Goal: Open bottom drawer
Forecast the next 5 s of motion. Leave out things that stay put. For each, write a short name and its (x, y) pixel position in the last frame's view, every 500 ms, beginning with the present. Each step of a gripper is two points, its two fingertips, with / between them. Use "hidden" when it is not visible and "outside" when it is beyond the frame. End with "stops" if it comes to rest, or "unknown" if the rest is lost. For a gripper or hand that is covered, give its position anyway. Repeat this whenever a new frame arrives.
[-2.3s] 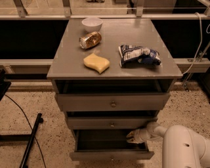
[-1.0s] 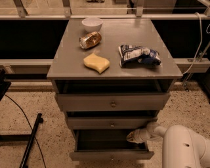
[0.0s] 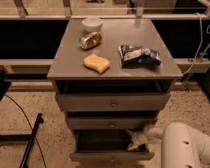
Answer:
white robot gripper with yellow fingers: (125, 130)/(127, 149) (132, 136)/(133, 148) (139, 142)/(139, 146) (140, 153)/(140, 161) (141, 154)/(142, 167) (146, 160)/(147, 167) outside outside outside (163, 167)/(163, 167) (156, 160)/(156, 162)

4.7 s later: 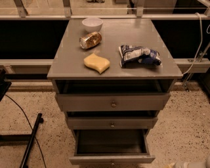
white robot gripper with yellow fingers: (163, 167)/(163, 167) (152, 156)/(152, 160) (145, 150)/(146, 153) (142, 148)/(142, 150) (139, 146)/(139, 148) (133, 147)/(133, 149) (130, 147)/(130, 148) (128, 146)/(128, 148) (127, 147)/(127, 148) (126, 147)/(126, 149) (125, 149)/(126, 151)

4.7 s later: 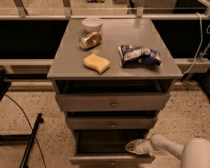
white robot gripper with yellow fingers: (125, 147)/(126, 149) (125, 149)/(126, 151) (125, 152)/(125, 154) (125, 152)/(125, 154) (125, 153)/(125, 155) (125, 151)/(124, 154) (126, 147)/(125, 153) (126, 145)/(125, 148) (124, 145)/(124, 147) (122, 147)/(123, 149) (122, 149)/(122, 150)

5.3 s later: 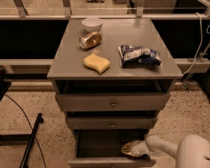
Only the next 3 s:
grey drawer with small knob: (112, 150) (112, 150) (112, 151) (112, 154) (112, 156) (112, 158) (112, 158)
white robot gripper with yellow fingers: (121, 149)/(121, 151) (122, 151)/(123, 153) (123, 154)/(124, 156) (123, 159)/(124, 161) (124, 165)/(124, 166) (126, 167)/(126, 167) (132, 164)/(132, 167)

